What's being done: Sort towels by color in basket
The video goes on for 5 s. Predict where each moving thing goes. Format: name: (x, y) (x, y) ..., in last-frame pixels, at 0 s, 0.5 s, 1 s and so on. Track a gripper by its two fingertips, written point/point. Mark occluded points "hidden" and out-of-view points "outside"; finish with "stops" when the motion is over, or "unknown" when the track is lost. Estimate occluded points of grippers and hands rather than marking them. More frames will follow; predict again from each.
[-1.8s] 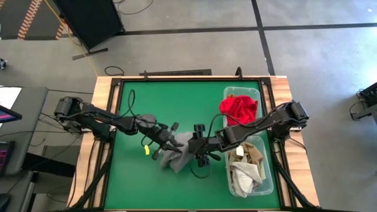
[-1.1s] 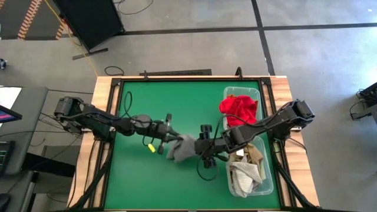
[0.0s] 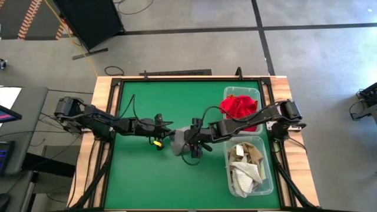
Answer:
gray towel: (181, 141) (180, 145) (184, 147) (188, 144) (197, 138) (204, 125) (214, 104) (235, 97) (239, 103) (240, 105) (239, 108)
robot's left gripper: (174, 133)/(174, 133) (174, 137)/(174, 138) (177, 141)/(177, 141) (178, 140)/(178, 142) (174, 134)/(174, 141) (163, 130)/(162, 138) stops
robot's right gripper: (185, 145)/(186, 135) (184, 151)/(185, 137) (185, 152)/(186, 139) (185, 145)/(185, 142) (191, 143)/(191, 141) (203, 124)/(204, 123) (215, 108)/(216, 106) (241, 97)/(243, 96) (238, 109)/(239, 108) (237, 113)/(239, 113) (232, 117)/(236, 114)

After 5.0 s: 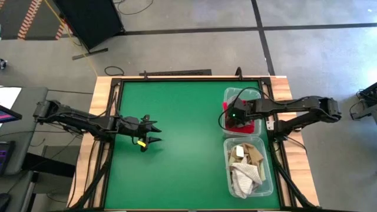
robot's left gripper: (162, 133)/(161, 140) (162, 133)/(161, 140) (162, 133)/(161, 140) (162, 133)/(161, 140) (162, 131)/(162, 138) (162, 131)/(162, 138) (162, 131)/(162, 138) (162, 131)/(162, 138) (161, 123)/(161, 131) (154, 121)/(154, 128) (153, 123)/(153, 130)
robot's right gripper: (232, 117)/(236, 114) (228, 113)/(235, 107) (230, 112)/(236, 106) (236, 104)/(242, 98) (236, 107)/(236, 107) (235, 114)/(235, 114) (233, 117)/(234, 116) (232, 113)/(232, 112) (243, 113)/(244, 112) (247, 126)/(247, 125) (259, 136)/(258, 135)

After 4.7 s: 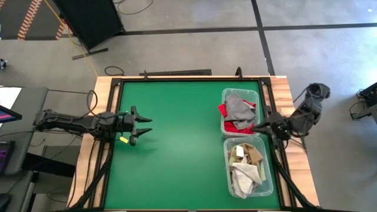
robot's left gripper: (153, 122)/(153, 129) (153, 123)/(153, 130) (152, 124)/(151, 132) (151, 124)/(151, 131) (153, 126)/(152, 133) (153, 126)/(152, 134) (153, 125)/(152, 133) (153, 130)/(152, 137) stops
robot's right gripper: (250, 130)/(250, 129) (261, 140)/(260, 139) (258, 144)/(257, 143) (254, 147)/(253, 146) (250, 142)/(250, 141) (247, 134)/(247, 133) (244, 136)/(244, 135) stops

